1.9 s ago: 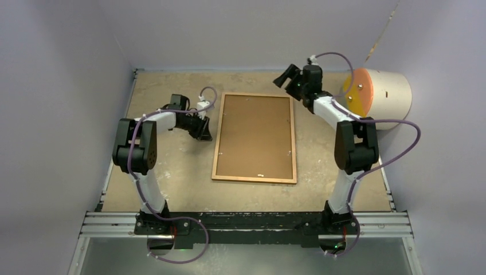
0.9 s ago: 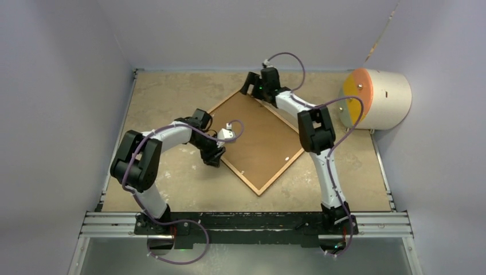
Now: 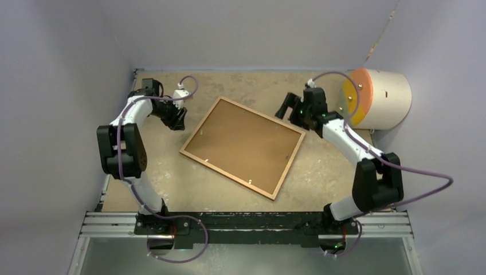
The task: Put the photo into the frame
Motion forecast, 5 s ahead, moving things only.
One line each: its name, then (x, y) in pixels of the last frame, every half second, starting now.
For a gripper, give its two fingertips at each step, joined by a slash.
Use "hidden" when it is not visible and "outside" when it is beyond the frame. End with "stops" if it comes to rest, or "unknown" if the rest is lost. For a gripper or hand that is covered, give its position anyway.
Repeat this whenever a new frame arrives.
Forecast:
robot's left gripper: (180, 123)/(185, 128) (182, 136)/(186, 140) (190, 149)/(193, 154) (190, 146)/(194, 151) (197, 152)/(199, 154) stops
robot's right gripper: (277, 115)/(294, 122) (284, 142)/(301, 152) (285, 134)/(300, 144) (282, 113)/(297, 122) (224, 137)/(236, 138) (205, 147)/(216, 148) (199, 149)/(208, 151) (197, 150)/(205, 151) (195, 150)/(203, 152) (194, 149)/(202, 151) (193, 146)/(204, 150)

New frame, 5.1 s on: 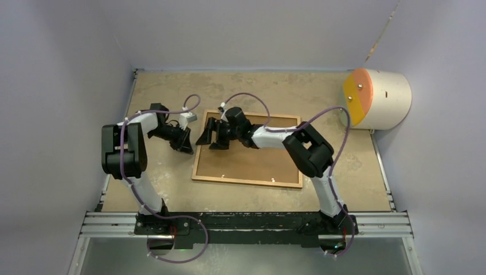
wooden picture frame with photo: (250, 148) (250, 148) (249, 147) (240, 142) (236, 141) (236, 141) (243, 145) (247, 148) stops
robot's left gripper: (192, 151)/(193, 152) (191, 156)/(192, 158) (192, 157)/(193, 159) (200, 174)/(201, 182) (197, 135)/(200, 150) (170, 126)/(177, 134) (183, 143)/(189, 151) (195, 160)/(198, 166) (197, 154)/(199, 156) stops
robot's right gripper: (197, 142)/(209, 146) (280, 108)/(295, 119) (287, 124)/(302, 133) (253, 96)/(268, 102) (253, 85)/(270, 92) (270, 135)/(287, 144) (273, 137)/(288, 147) (279, 120)/(294, 131) (239, 121)/(252, 127) (206, 140)/(217, 143) (201, 143)/(212, 146)

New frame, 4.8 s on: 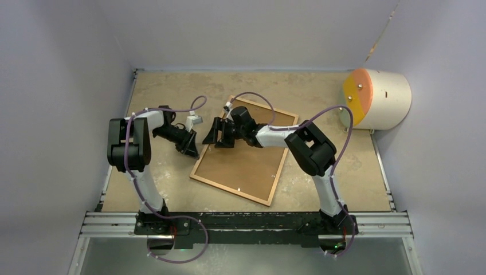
wooden picture frame with photo: (247, 148) (247, 148) (247, 148) (247, 148) (247, 148) (247, 148) (247, 148) (247, 148) (247, 148) (240, 142) (239, 143)
robot's left gripper: (198, 155)/(199, 157) (198, 155)/(199, 157) (198, 156)/(199, 157) (197, 141)/(201, 145) (207, 137)/(211, 139) (209, 138)/(211, 140) (209, 139)/(211, 140) (200, 138)/(203, 140) (193, 142)/(197, 146) (194, 148)/(198, 153) (207, 168)/(209, 173)
robot's right gripper: (204, 143)/(215, 146) (199, 146)/(210, 148) (198, 145)/(210, 148) (218, 125)/(230, 130) (214, 119)/(225, 123) (213, 115)/(224, 119) (213, 114)/(224, 118) (227, 105)/(241, 112) (294, 123)/(307, 136) (264, 108)/(278, 118) (237, 94)/(249, 102)

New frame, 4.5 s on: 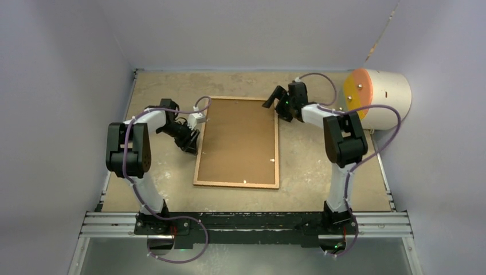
wooden picture frame with photo: (239, 141) (239, 143) (238, 144) (238, 145) (239, 145) (244, 147) (248, 147) stops
robot's left gripper: (194, 149)/(198, 153) (208, 169)/(210, 174) (196, 132)/(200, 141) (170, 118)/(177, 122) (175, 125)/(181, 130) (184, 145)/(188, 151) (189, 154)/(192, 158) (194, 157)/(195, 158) stops
robot's right gripper: (262, 106)/(276, 116) (236, 94)/(249, 102) (248, 86)/(263, 94) (274, 138)/(290, 147) (275, 162)/(290, 172) (280, 134)/(295, 144) (274, 116)/(289, 124) (217, 132)/(228, 135) (201, 139)/(211, 142) (199, 139)/(208, 142) (195, 141)/(204, 144)

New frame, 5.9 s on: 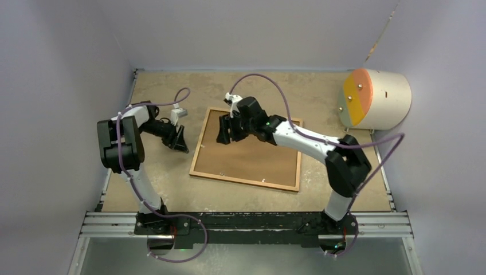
wooden picture frame with photo: (249, 147) (249, 148) (250, 148) (251, 149) (248, 148) (241, 143) (236, 140) (235, 135) (235, 133) (234, 129) (249, 103)
robot's left gripper: (184, 147)/(189, 151) (180, 144)/(186, 151) (179, 143)/(186, 151) (178, 142)/(184, 155) (178, 142)/(181, 164) (186, 134)/(184, 154) (192, 132)/(191, 137) (190, 124)/(189, 130) (189, 123)/(188, 128) (188, 106)/(188, 127) (146, 77)/(165, 98)
robot's right gripper: (217, 141)/(228, 137) (235, 185)/(241, 175) (237, 182)/(240, 177) (235, 178)/(235, 178) (226, 173)/(227, 173) (218, 154)/(219, 154) (213, 150)/(214, 149) (216, 154)/(227, 137) (221, 149)/(227, 135) (223, 134)/(226, 129) (211, 110)/(214, 107)

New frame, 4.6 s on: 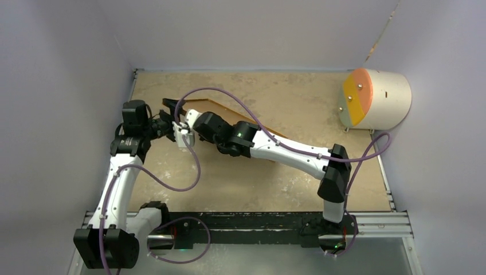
wooden picture frame with photo: (233, 128) (255, 93) (263, 89) (258, 113) (251, 129) (240, 135) stops
robot's left gripper: (185, 101)/(188, 123) (142, 71)/(162, 92) (155, 88)/(171, 104) (164, 103)/(176, 117) (161, 118)/(175, 129) (162, 127)/(177, 137) (163, 133)/(179, 140) (163, 131)/(180, 137) (164, 128)/(185, 131) stops
robot's right gripper: (221, 131)/(224, 127) (219, 98)/(223, 95) (275, 67)/(278, 68) (278, 100)/(280, 102) (274, 126)/(276, 128) (262, 137)/(265, 140) (258, 135)/(270, 141) (272, 131)/(290, 136) (310, 124)/(331, 131) (319, 125)/(339, 133) (315, 143)/(335, 148)

